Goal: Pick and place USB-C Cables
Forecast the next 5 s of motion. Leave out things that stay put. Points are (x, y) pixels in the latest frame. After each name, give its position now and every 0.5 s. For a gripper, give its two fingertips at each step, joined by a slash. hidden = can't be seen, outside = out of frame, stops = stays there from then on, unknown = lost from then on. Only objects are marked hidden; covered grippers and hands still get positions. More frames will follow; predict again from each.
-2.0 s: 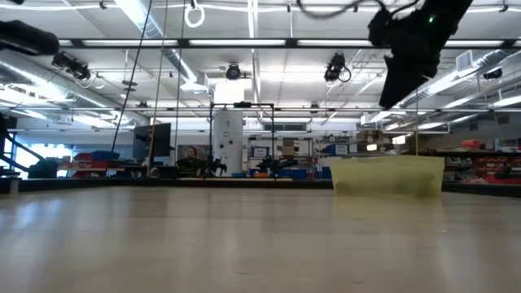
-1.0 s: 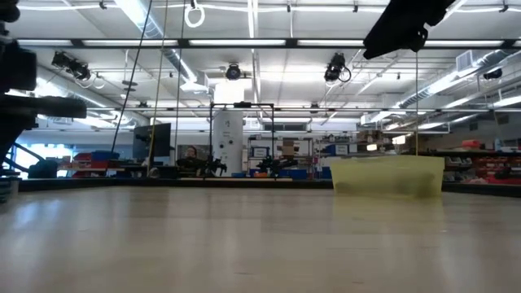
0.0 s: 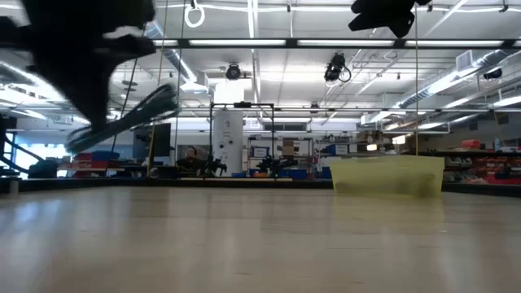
bundled dark cable: (124, 119) (275, 66) (300, 44) (305, 39) (309, 42) (335, 75) (369, 122) (367, 124) (364, 127) (368, 130) (379, 126)
robot's left gripper: (102, 130)/(102, 130) (256, 79)/(256, 79) (297, 51)/(297, 51) (297, 51)/(297, 51) (295, 54)/(296, 52) (262, 85)/(262, 84) (210, 102)/(206, 101) (203, 92)/(197, 90) (193, 85)/(185, 83) (194, 86)/(187, 84) (190, 83)/(183, 82)
robot's right gripper: (352, 11)/(350, 27) (365, 43)/(364, 49) (341, 16)/(343, 21) outside/(331, 10) (317, 19)/(317, 20) (345, 66)/(345, 66) (377, 110)/(378, 110) (379, 113)/(379, 113) (361, 120)/(361, 120) (362, 114)/(361, 113) (375, 117)/(375, 117)

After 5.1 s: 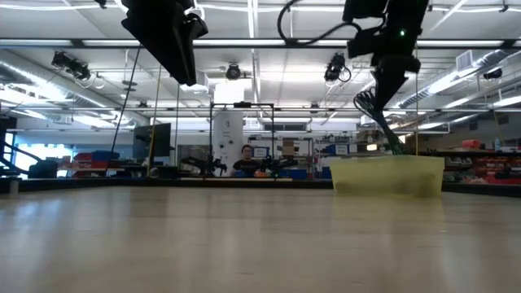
bundled dark cable: (381, 125) (396, 129) (394, 151) (391, 178) (391, 184) (382, 184) (339, 182) (300, 177) (280, 179) (270, 187) (259, 183)
translucent yellow plastic bin: (387, 176) (387, 176) (389, 176) (390, 176) (390, 176) (382, 175) (341, 171) (304, 164) (283, 163) (272, 172) (262, 168)
robot's left gripper: (191, 84)/(185, 82) (197, 83)/(191, 81) (193, 80)/(187, 78) (176, 69)/(167, 65) (160, 57)/(149, 50) (154, 52)/(142, 44) (155, 51)/(142, 44) (152, 48)/(139, 40) (156, 43)/(146, 38) outside outside
robot's right gripper: (378, 112)/(377, 112) (391, 109)/(391, 109) (386, 147)/(386, 146) (369, 139)/(370, 138) (364, 146)/(368, 147) (366, 169)/(370, 168) (347, 169)/(347, 169) (304, 153)/(304, 153) (284, 158)/(284, 158) (265, 152)/(265, 152) (261, 156)/(261, 156)

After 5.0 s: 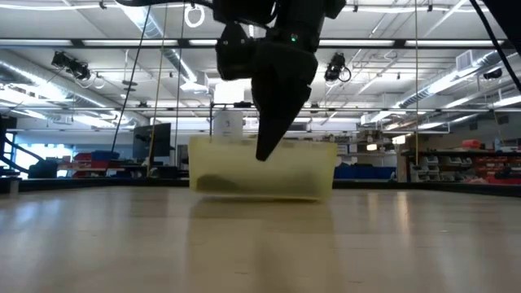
bundled dark cable: (259, 183) (258, 188) (249, 188) stops
translucent yellow plastic bin: (262, 168) (259, 173) (251, 173) stops
robot's left gripper: outside outside outside (150, 6)/(146, 3) (201, 14)/(199, 12) (238, 37)/(237, 37) (194, 12)/(194, 12) (144, 21)/(144, 20) (130, 43)/(130, 42) (133, 54)/(133, 54) (128, 48)/(127, 48)
robot's right gripper: (261, 156)/(261, 156) (257, 168)/(257, 168) (247, 168)/(247, 168) (247, 119)/(248, 125) (303, 20)/(300, 32) (361, 38)/(360, 39) (387, 22)/(386, 23) (407, 33)/(407, 33) (417, 57)/(416, 57) (417, 63)/(416, 63) (410, 56)/(409, 56)

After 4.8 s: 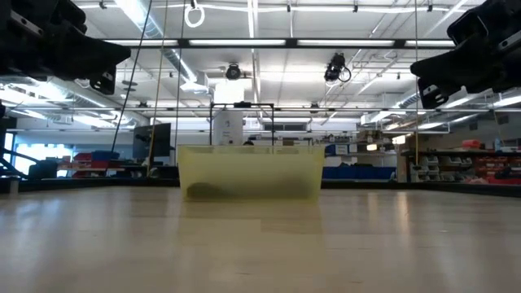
robot's right gripper: (411, 69)/(411, 70) (411, 55)/(410, 56) stops

